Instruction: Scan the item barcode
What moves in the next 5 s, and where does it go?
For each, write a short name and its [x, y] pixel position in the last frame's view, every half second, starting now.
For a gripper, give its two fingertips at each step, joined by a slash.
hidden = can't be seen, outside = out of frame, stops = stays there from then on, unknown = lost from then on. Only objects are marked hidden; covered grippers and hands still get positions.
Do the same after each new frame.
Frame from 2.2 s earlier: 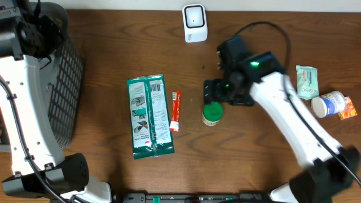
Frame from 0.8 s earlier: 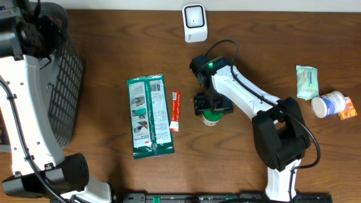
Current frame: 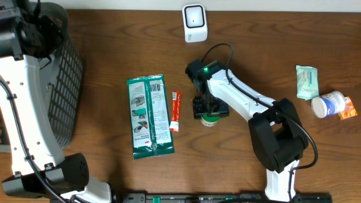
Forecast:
small jar with green lid: [210, 114] [209, 113] [207, 109] stops
white tub with blue label: [329, 104] [329, 105] [329, 105] [330, 108] [333, 113] [336, 119] [339, 126] [342, 135] [344, 135] [342, 124] [342, 113]
small orange packet: [345, 108] [345, 108] [345, 108] [345, 108] [345, 108] [345, 108] [345, 108] [345, 108] [345, 108] [345, 105] [346, 99]
robot's right gripper: [201, 119]/[220, 118] [201, 119]/[218, 115] [199, 114]/[214, 107] [200, 116]/[218, 98] [194, 103]/[219, 95] [194, 100]/[219, 97] [236, 90]/[238, 90] outside [348, 154]/[348, 154] [343, 131]/[343, 131] [344, 125]/[344, 125]

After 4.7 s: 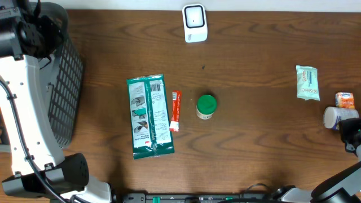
white tub with blue label: [341, 118] [342, 111] [342, 103] stops
small orange packet: [345, 103] [347, 97] [348, 91] stops
robot's right gripper: [345, 128]/[345, 128] [343, 125]/[343, 125] [334, 109]/[334, 109] [331, 105]/[331, 105] [338, 124]/[338, 125] [280, 78]/[300, 93] [198, 97]/[225, 91] [194, 107]/[219, 100] [196, 111]/[217, 105] [197, 111]/[215, 108] [198, 110]/[214, 109]

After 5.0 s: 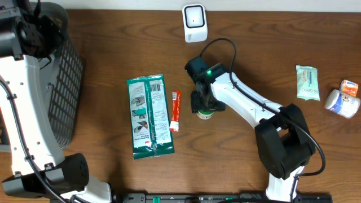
small jar with green lid: [205, 107] hidden hidden hidden hidden hidden hidden hidden hidden [315, 101] [331, 118]
robot's right gripper: [198, 110]/[214, 109] [194, 88]/[211, 85] [187, 26]/[205, 22] [184, 2]/outside [185, 4]/outside [189, 8]/[204, 3] [193, 7]/[209, 2] [195, 13]/[209, 9] [245, 33]/[267, 27] [304, 95]/[324, 100] [324, 122]/[339, 134]

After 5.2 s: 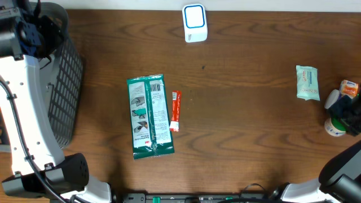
red stick sachet: [175, 111] [175, 111] [175, 111] [175, 111] [175, 111] [177, 111] [181, 112] [185, 112] [190, 110] stops
robot's right gripper: [332, 118]/[346, 131] [332, 120]/[345, 133] [326, 116]/[346, 138] [337, 109]/[343, 117] [259, 103]/[265, 107] [181, 101]/[195, 101] [171, 115]/[181, 115] [186, 116]/[192, 115] [189, 112]/[210, 108] [186, 114]/[201, 115] [190, 115]/[201, 117]

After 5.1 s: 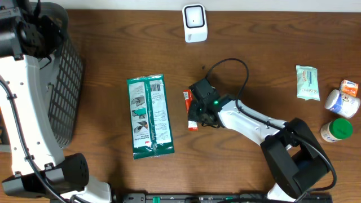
red stick sachet: [191, 110] [193, 112] [201, 106] [202, 101] [198, 97] [193, 79] [202, 78] [199, 64] [201, 56] [203, 48] [205, 42]
robot's left gripper: [29, 57]/[53, 35] [29, 57]/[53, 35] [29, 57]/[53, 35] [29, 57]/[53, 35] [29, 56]/[53, 34] [36, 59]/[62, 35] [97, 56]/[110, 48] [166, 64]/[182, 66] [184, 52]/[199, 55] [195, 51]/[206, 54] [202, 53]/[207, 54]
robot's right gripper: [190, 115]/[201, 117] [196, 121]/[196, 121] [217, 115]/[217, 115] [211, 110]/[211, 110] [207, 107]/[207, 107] [204, 88]/[204, 88] [206, 91]/[206, 91] [202, 78]/[202, 78] [202, 70]/[202, 70] [203, 65]/[203, 65] [203, 58]/[203, 58]

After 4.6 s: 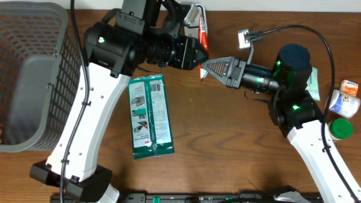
red stick sachet: [203, 46] [205, 41] [199, 44] [199, 42] [198, 39] [196, 38] [198, 38] stops
robot's left gripper: [197, 52]/[208, 55] [203, 52]/[208, 53] [203, 46]/[209, 47] [200, 43]/[210, 45] [207, 41]/[208, 41] [201, 46]/[202, 47] [209, 41]/[210, 41] [209, 42]/[210, 43] [209, 42]/[210, 42] [209, 42]/[210, 42] [206, 41]/[213, 43]
robot's right gripper: [203, 63]/[203, 63] [204, 58]/[204, 58] [196, 61]/[196, 61] [197, 59]/[197, 59] [197, 57]/[200, 57] [214, 51]/[219, 53] [198, 74]/[202, 70] [194, 73]/[194, 73] [192, 73]/[198, 66] [194, 69]/[198, 65] [193, 67]/[193, 67]

